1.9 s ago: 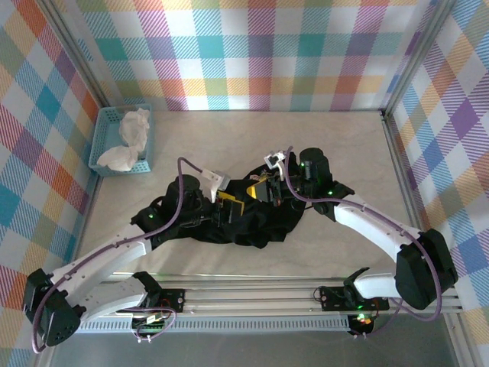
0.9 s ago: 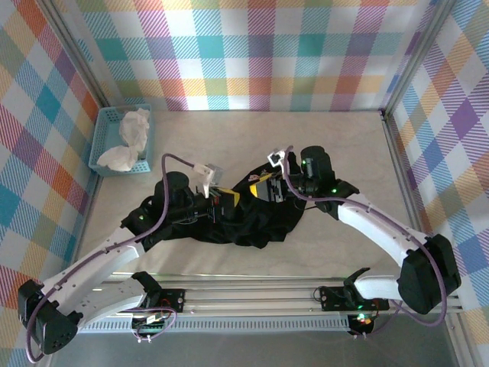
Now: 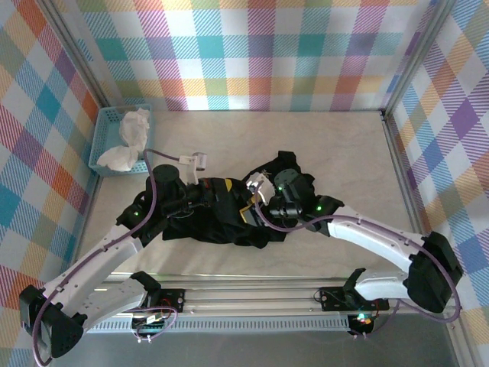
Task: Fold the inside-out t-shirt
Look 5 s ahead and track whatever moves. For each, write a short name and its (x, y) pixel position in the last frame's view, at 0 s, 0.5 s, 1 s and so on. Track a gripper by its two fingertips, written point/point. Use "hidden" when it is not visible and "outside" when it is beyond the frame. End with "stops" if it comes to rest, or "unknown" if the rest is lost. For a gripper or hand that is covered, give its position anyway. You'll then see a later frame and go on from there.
robot's left gripper: (230, 182)/(230, 182) (230, 183)/(231, 183) (214, 176)/(214, 176) (211, 181)/(217, 181) (228, 196)/(237, 201) (219, 195)/(234, 202) (247, 201)/(247, 201) (244, 192)/(244, 192) (240, 187)/(240, 187) stops
robot's right gripper: (241, 212)/(248, 203) (241, 194)/(244, 191) (249, 194)/(249, 194) (247, 195)/(247, 195) (248, 191)/(248, 191) (250, 189)/(250, 189) (259, 181)/(259, 181) (268, 187)/(275, 182) (260, 206)/(265, 200) (249, 210)/(255, 203) (245, 198)/(247, 196)

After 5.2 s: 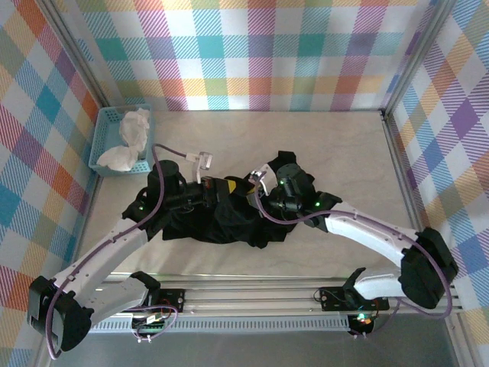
robot's left gripper: (234, 183)/(234, 183) (225, 177)/(225, 177) (223, 181)/(223, 181) (229, 183)/(229, 183) (229, 183)/(230, 183) (227, 182)/(227, 182) (220, 181)/(224, 182) (217, 197)/(229, 199) (246, 212)/(256, 222) (240, 198)/(251, 208) (245, 196)/(246, 196)
robot's right gripper: (247, 195)/(247, 195) (253, 192)/(253, 192) (266, 179)/(266, 179) (263, 189)/(267, 186) (260, 198)/(268, 188) (270, 185)/(270, 185) (274, 180)/(274, 180) (262, 181)/(262, 181) (261, 175)/(261, 175) (262, 176)/(262, 176) (267, 176)/(267, 176)

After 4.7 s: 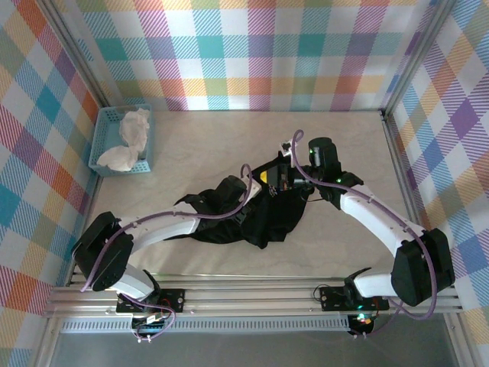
black t-shirt: (245, 206) (245, 205) (245, 205) (244, 204) (244, 199) (241, 201) (237, 202) (251, 178) (251, 168) (248, 173) (246, 179)
robot's left gripper: (244, 199)/(250, 204) (242, 194)/(242, 194) (230, 200)/(231, 200) (233, 183)/(233, 183) (229, 157)/(229, 157) (213, 163)/(213, 163) (189, 163)/(190, 163) (170, 139)/(170, 139) (142, 121)/(142, 121) (162, 143)/(163, 143) (166, 145)/(167, 145)
robot's right gripper: (262, 176)/(262, 176) (269, 175)/(269, 175) (276, 173)/(276, 173) (273, 169)/(274, 169) (278, 163)/(287, 161) (282, 169)/(296, 168) (285, 179)/(297, 177) (313, 142)/(313, 142) (325, 135)/(327, 135) (300, 167)/(311, 169) (313, 181)/(324, 186)

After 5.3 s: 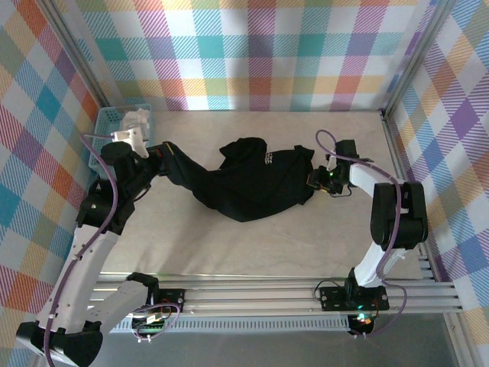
black t-shirt: (246, 179) (246, 179) (254, 142) (241, 161) (248, 137) (204, 171) (215, 182) (240, 186) stops
robot's left gripper: (167, 146)/(167, 146) (165, 145)/(165, 145) (108, 108)/(108, 108) (96, 90)/(96, 90) (107, 69)/(107, 69) outside (75, 20)/(75, 20) (159, 63)/(170, 61) (178, 83)/(196, 78) (272, 196)/(286, 210) (297, 224)/(301, 235)
robot's right gripper: (311, 183)/(319, 187) (318, 180)/(318, 180) (363, 105)/(363, 105) (370, 87)/(370, 87) (369, 75)/(369, 75) (443, 86)/(443, 86) (404, 58)/(404, 58) (339, 71)/(345, 72) (327, 122)/(339, 124) (335, 204)/(348, 210) (344, 211)/(357, 217)

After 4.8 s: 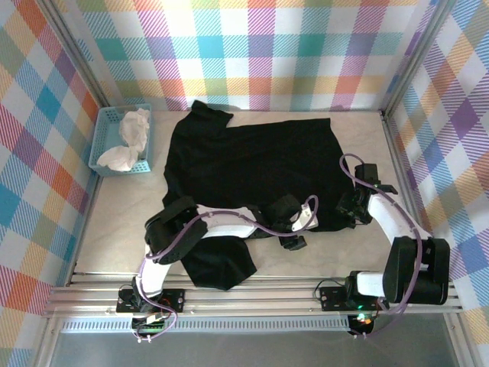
black t-shirt: (245, 187) (240, 185) (231, 187) stops
robot's left gripper: (297, 221)/(303, 239) (278, 217)/(278, 217) (242, 220)/(243, 220) (249, 218)/(249, 219) (250, 217)/(250, 217) (250, 217)/(250, 217) (249, 217)/(250, 218) (229, 200)/(229, 200) (225, 205)/(225, 205) stops
robot's right gripper: (344, 208)/(358, 215) (337, 203)/(338, 204) (298, 176)/(302, 177) (295, 202)/(308, 204) (286, 205)/(295, 206) (289, 196)/(296, 197) (295, 192)/(295, 192) (278, 195)/(278, 195) (280, 190)/(283, 191) (277, 201)/(287, 200) (273, 198)/(280, 196)

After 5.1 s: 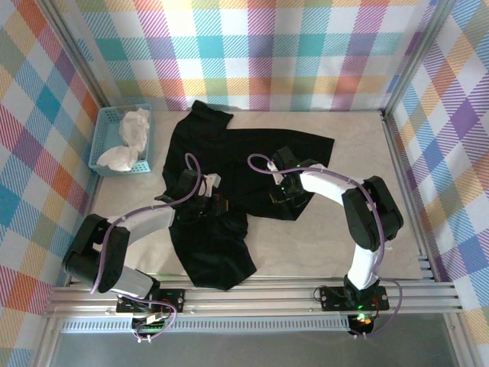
black t-shirt: (229, 188) (230, 187) (233, 185) (236, 185) (240, 182) (243, 180) (243, 180) (246, 173) (247, 169) stops
robot's left gripper: (226, 205)/(226, 205) (227, 204)/(228, 204) (253, 186)/(260, 187) (210, 214)/(226, 215) (233, 188)/(248, 188) (250, 156)/(264, 157) (224, 197)/(239, 197) (243, 174)/(258, 174) (223, 200)/(239, 202) (206, 238)/(223, 242) (215, 243)/(222, 245)
robot's right gripper: (276, 198)/(279, 196) (287, 195)/(287, 195) (324, 164)/(324, 164) (324, 166)/(324, 166) (330, 161)/(330, 161) (332, 158)/(332, 158) (325, 160)/(325, 160) (324, 163)/(324, 163) (315, 169)/(315, 169) (311, 171)/(311, 171) (312, 173)/(312, 173)

